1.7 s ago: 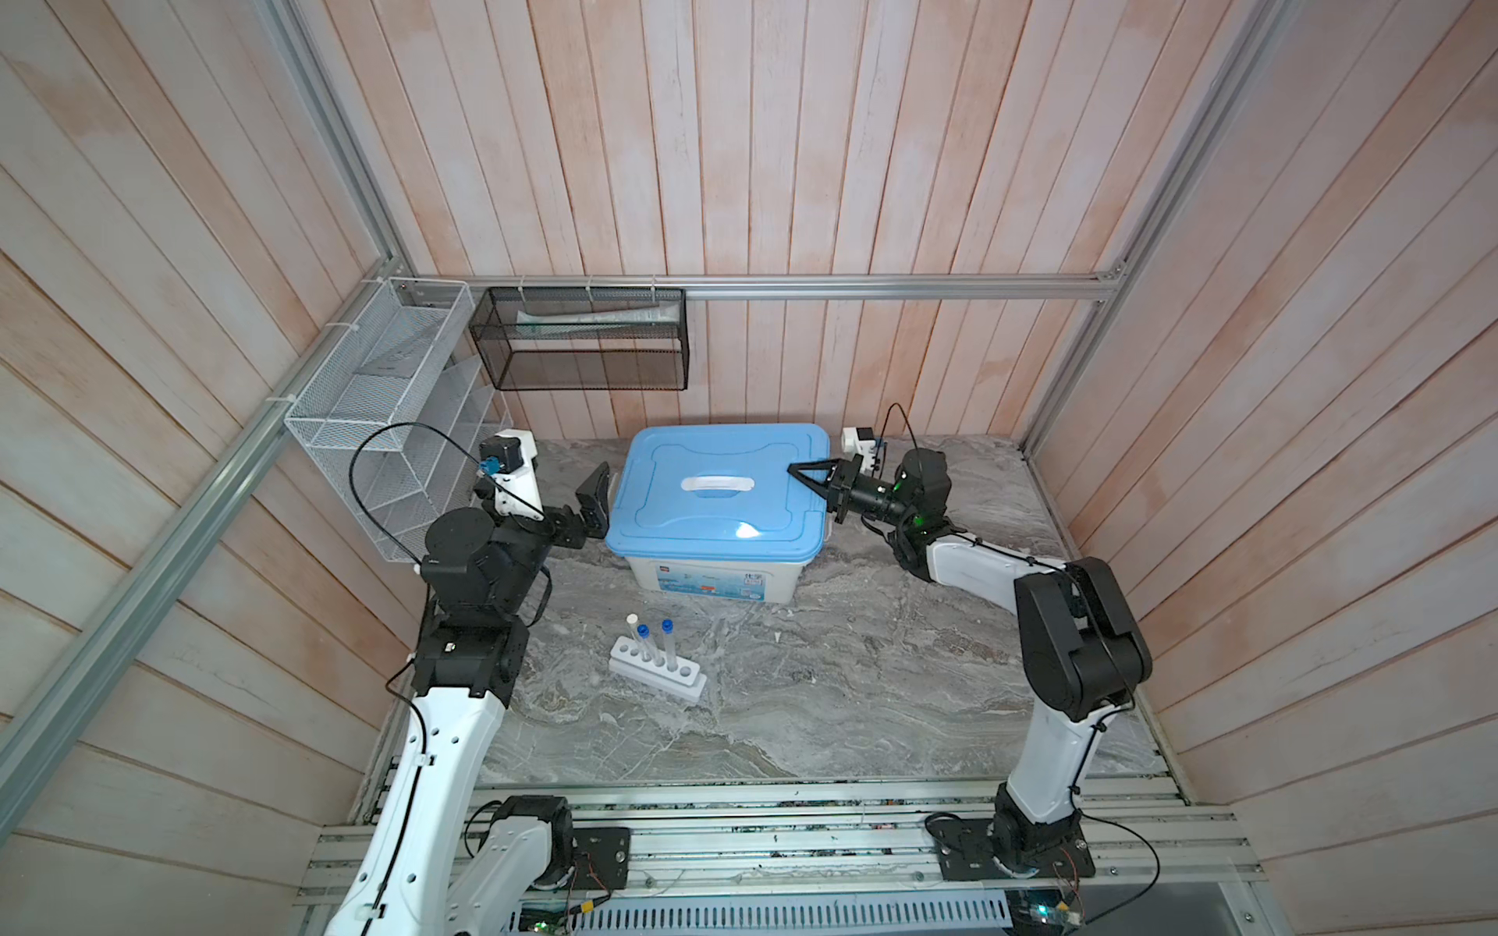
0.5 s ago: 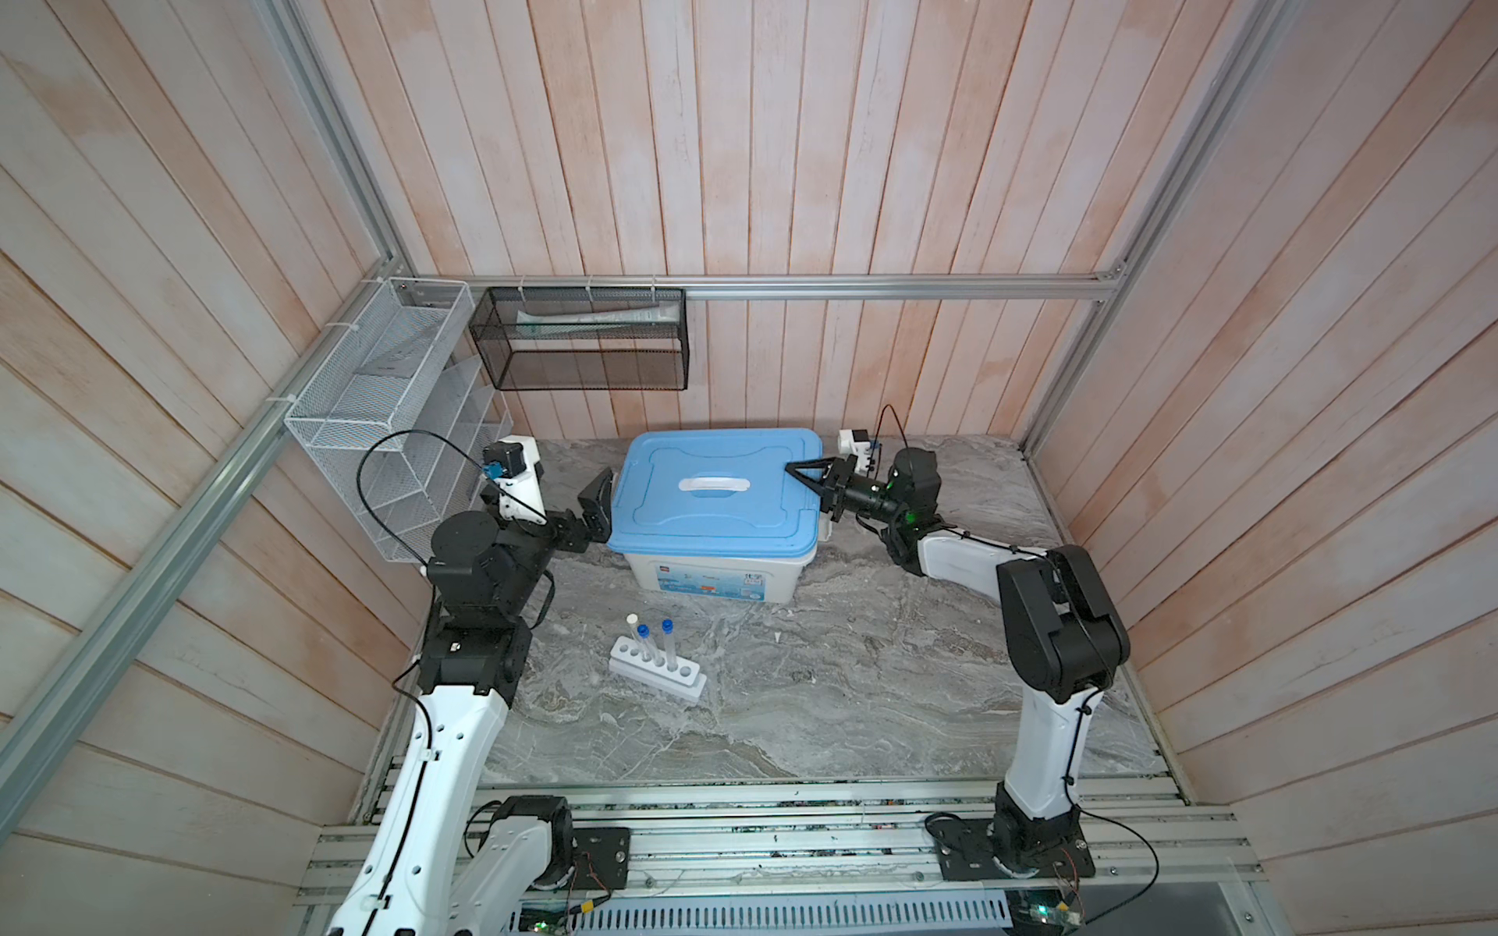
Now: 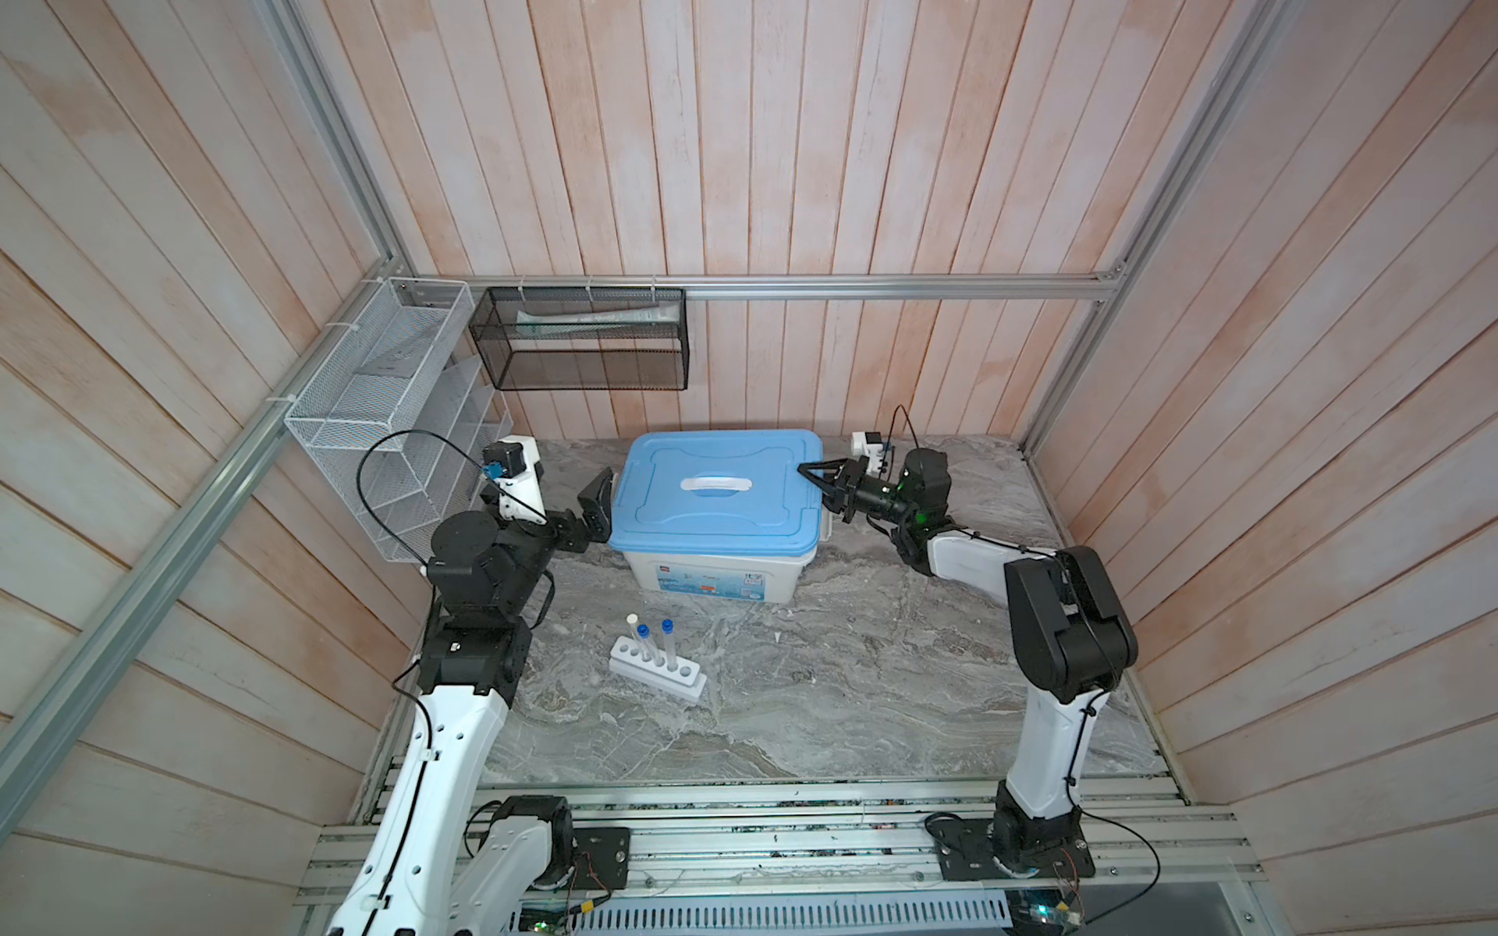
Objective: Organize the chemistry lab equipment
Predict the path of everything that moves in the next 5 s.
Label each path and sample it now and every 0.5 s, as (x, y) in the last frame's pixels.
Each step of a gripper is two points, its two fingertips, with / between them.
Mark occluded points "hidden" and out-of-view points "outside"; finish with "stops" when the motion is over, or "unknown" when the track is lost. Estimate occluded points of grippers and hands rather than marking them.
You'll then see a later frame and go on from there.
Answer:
robot's left gripper: (542, 466)/(608, 472) (542, 466)/(608, 472) (543, 466)/(609, 472) (548, 469)/(612, 473) (572, 490)/(625, 483) (584, 482)/(633, 473) (601, 487)/(645, 478) (606, 489)/(649, 481) (619, 492)/(660, 485) (617, 488)/(661, 482) (649, 449)/(701, 460)
robot's right gripper: (799, 467)/(799, 474) (810, 478)/(811, 484) (825, 482)/(826, 489) (827, 485)/(829, 492) (838, 475)/(851, 486) (831, 490)/(847, 500) (828, 488)/(847, 497) (824, 496)/(842, 505) stops

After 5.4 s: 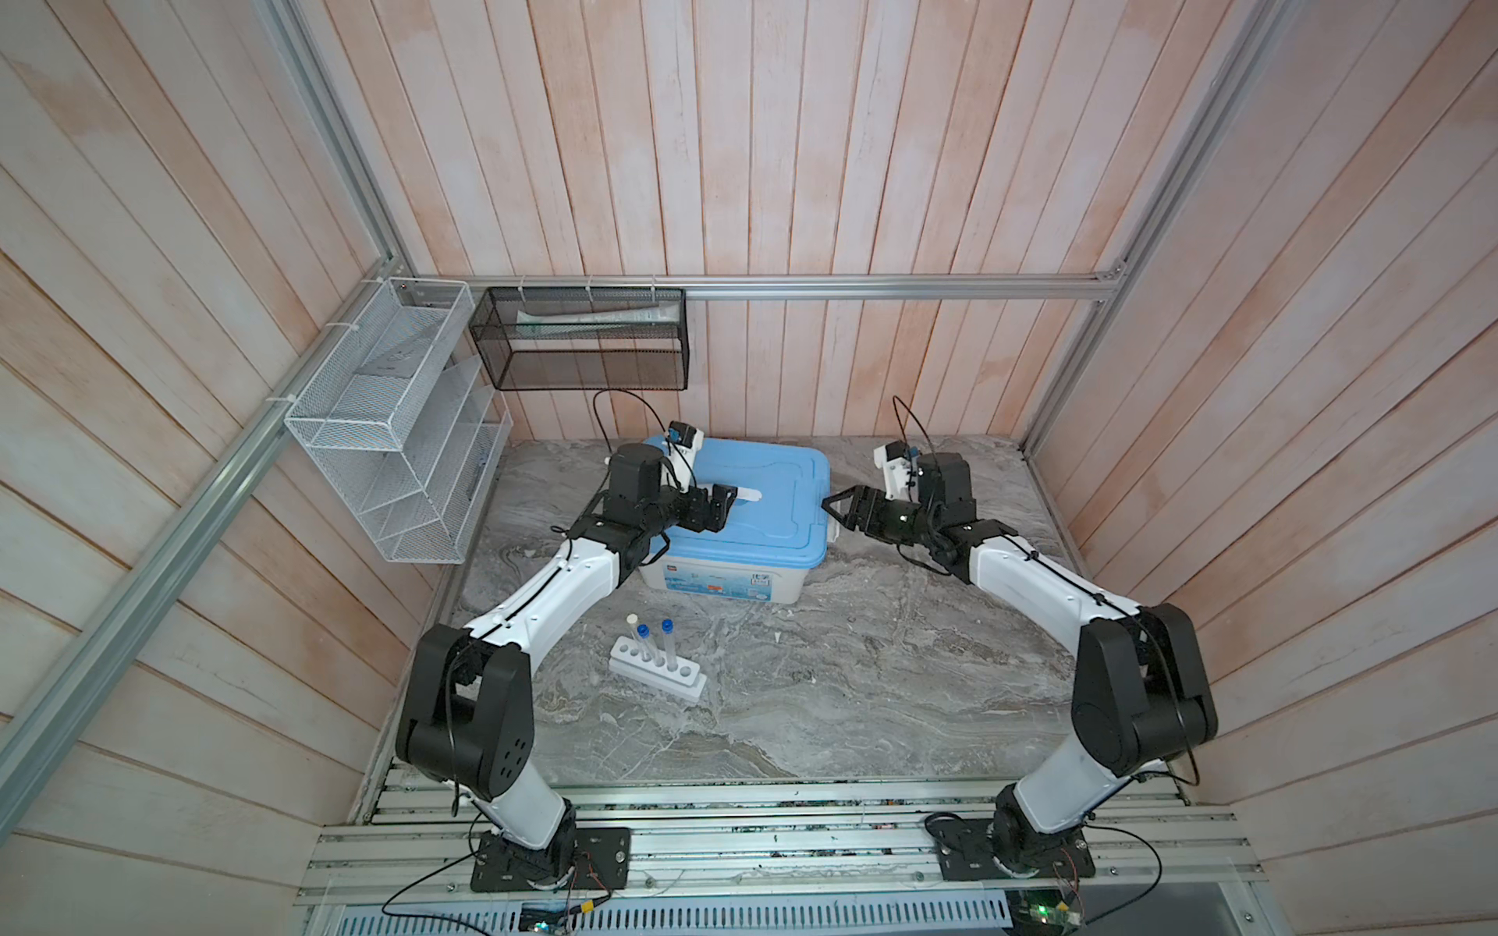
robot's left gripper: (687, 478)/(735, 491) (686, 483)/(733, 497) (686, 484)/(733, 498) (687, 484)/(733, 498) (688, 485)/(734, 498) (688, 485)/(734, 499) (688, 485)/(733, 499) (688, 487)/(733, 501) (687, 487)/(733, 501) (688, 487)/(733, 501) (658, 488)/(703, 494)
robot's right gripper: (824, 503)/(847, 512) (825, 506)/(851, 518) (818, 502)/(840, 515) (810, 509)/(830, 522) (809, 507)/(823, 517) (808, 501)/(822, 508) (805, 495)/(819, 500) stops

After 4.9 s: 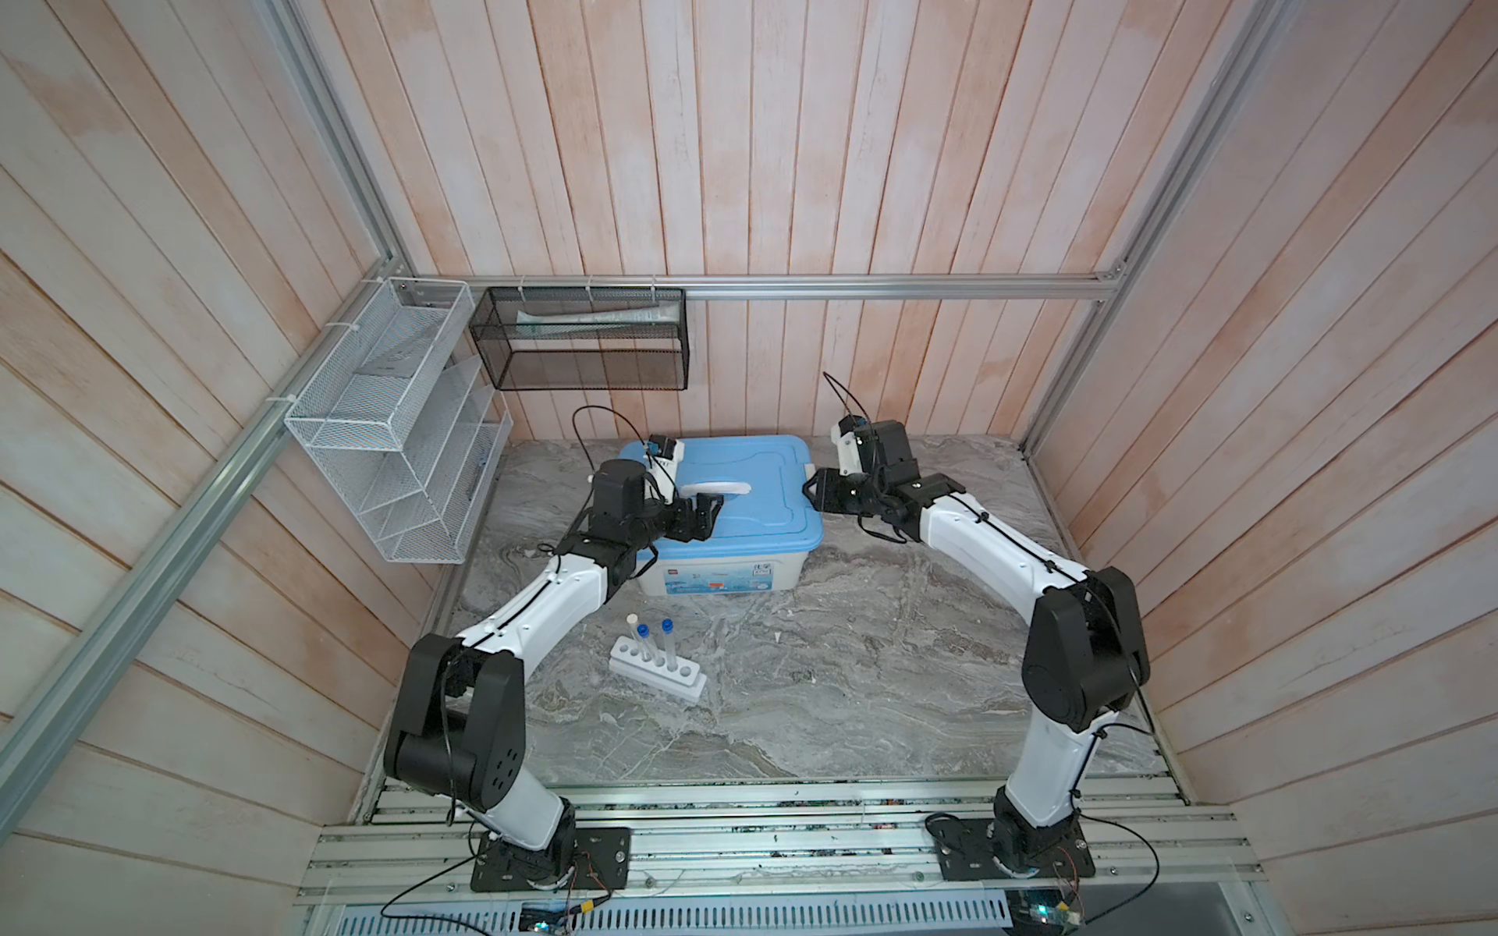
robot's left gripper: (675, 490)/(720, 499) (584, 500)/(626, 489) (576, 509)/(614, 493) (580, 513)/(615, 495) (583, 516)/(616, 498) (588, 519)/(620, 501) (598, 517)/(627, 499) (606, 516)/(632, 499) stops
robot's right gripper: (803, 488)/(821, 490) (796, 476)/(815, 473) (734, 485)/(752, 477) (703, 479)/(720, 469) (689, 483)/(705, 473) stops

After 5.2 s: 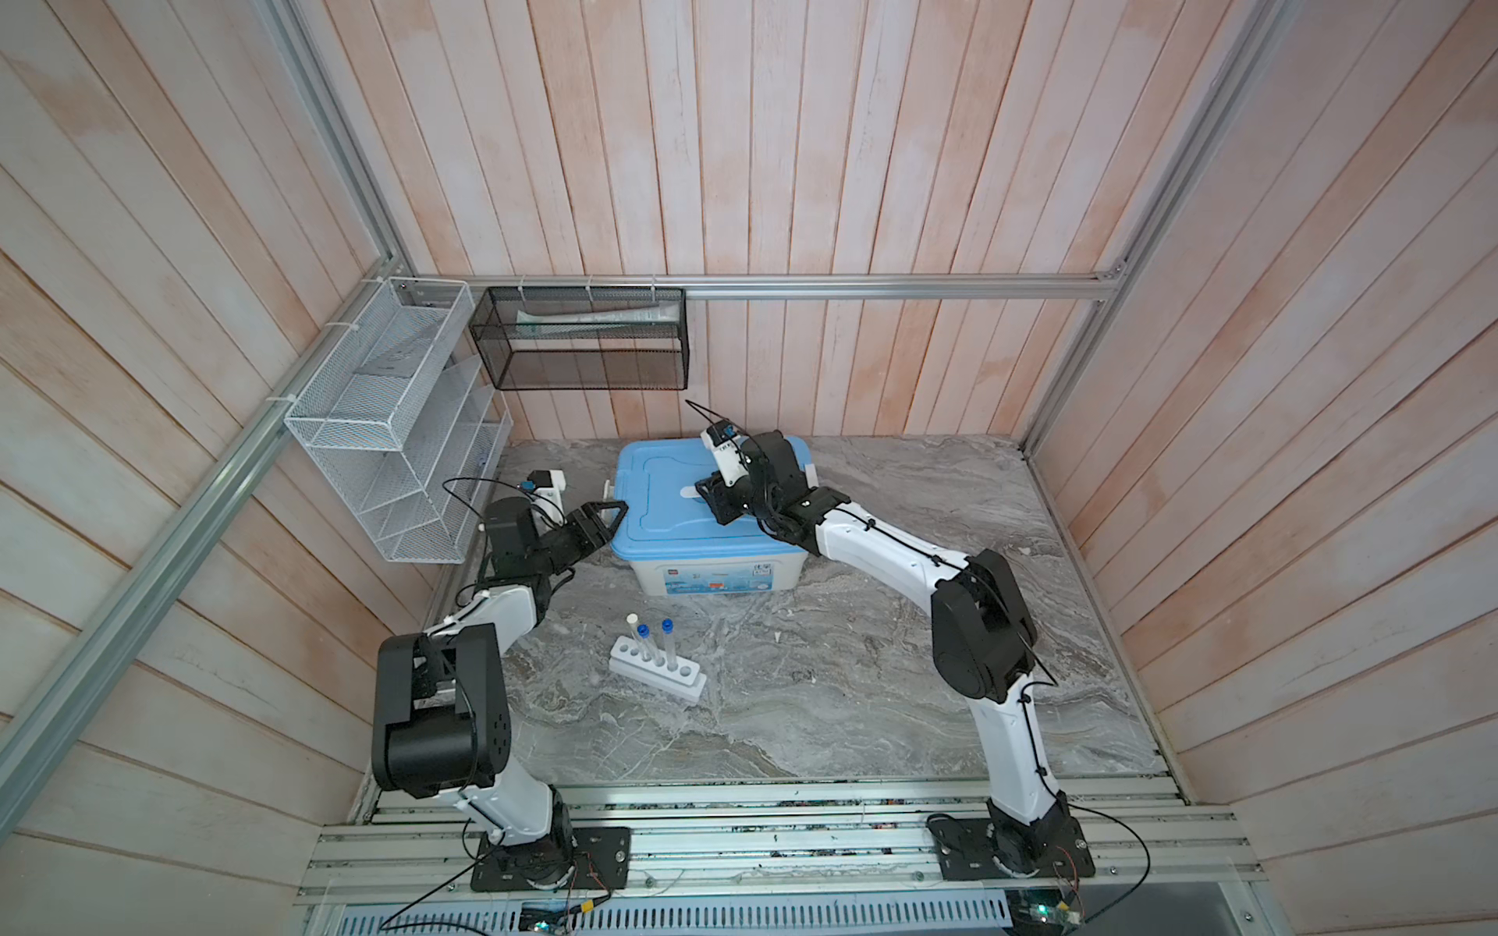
robot's left gripper: (610, 518)/(626, 506) (613, 511)/(630, 501) (618, 510)/(638, 502) (618, 511)/(641, 505) (618, 511)/(642, 505) (619, 496)/(643, 493) (592, 473)/(626, 468) (603, 490)/(630, 486) (618, 497)/(642, 495) (627, 494)/(650, 493) (621, 485)/(654, 482)

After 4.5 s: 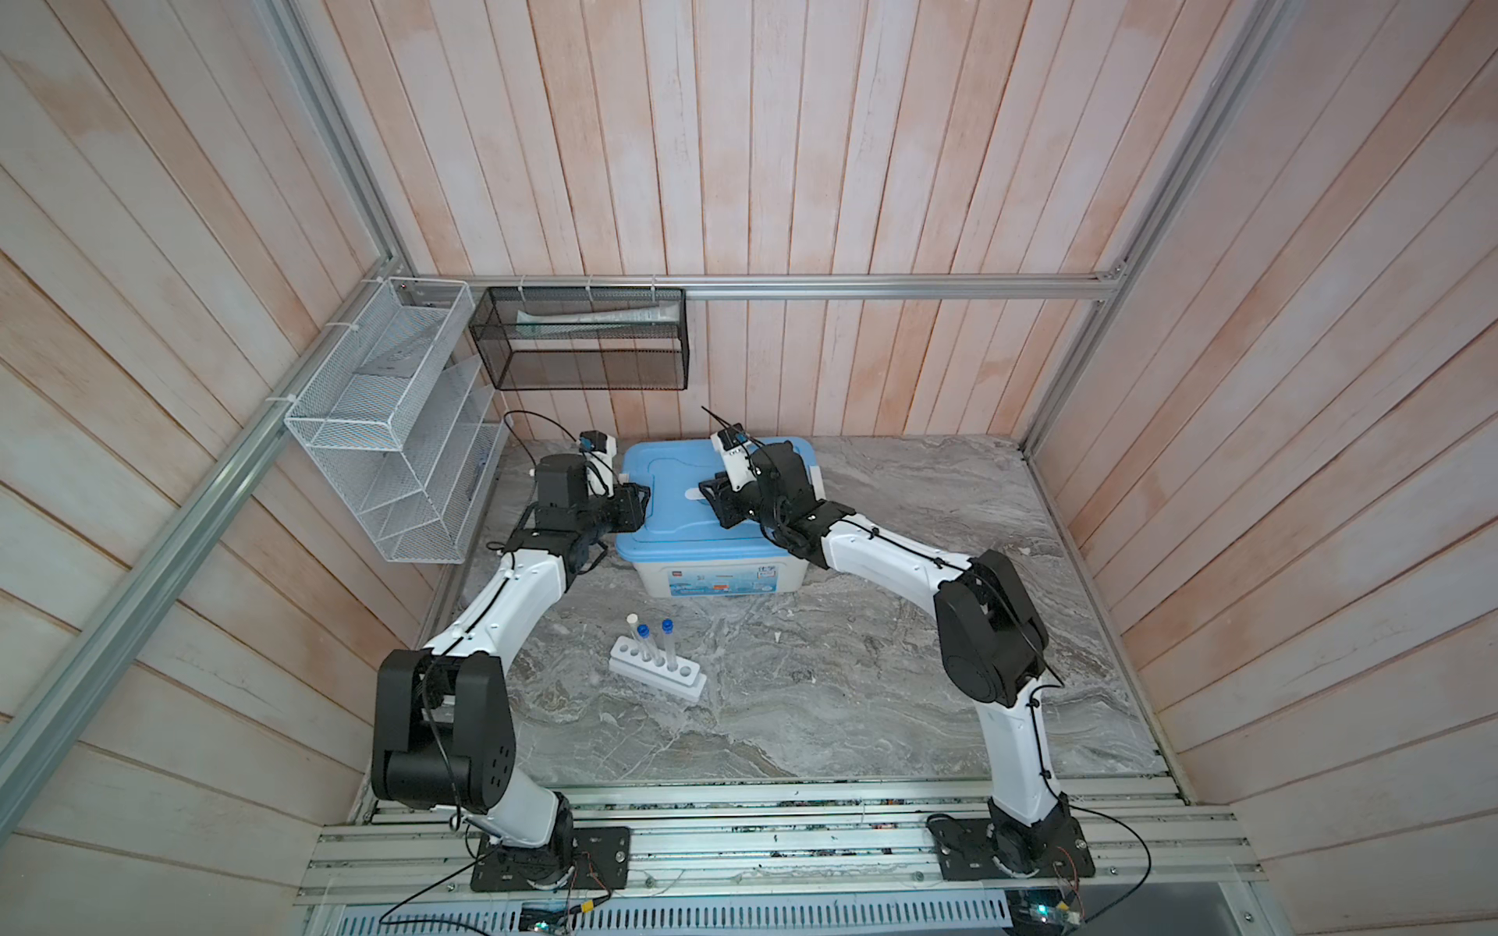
robot's left gripper: (627, 494)/(650, 493) (621, 485)/(654, 482) (535, 490)/(589, 477) (509, 542)/(566, 519) (512, 566)/(570, 547) (533, 573)/(592, 562) (545, 570)/(602, 564) stops
robot's right gripper: (699, 491)/(713, 483) (698, 490)/(713, 483) (710, 493)/(736, 481) (852, 485)/(899, 482) (979, 569)/(1032, 586) (980, 572)/(1035, 590) (983, 568)/(1039, 584) stops

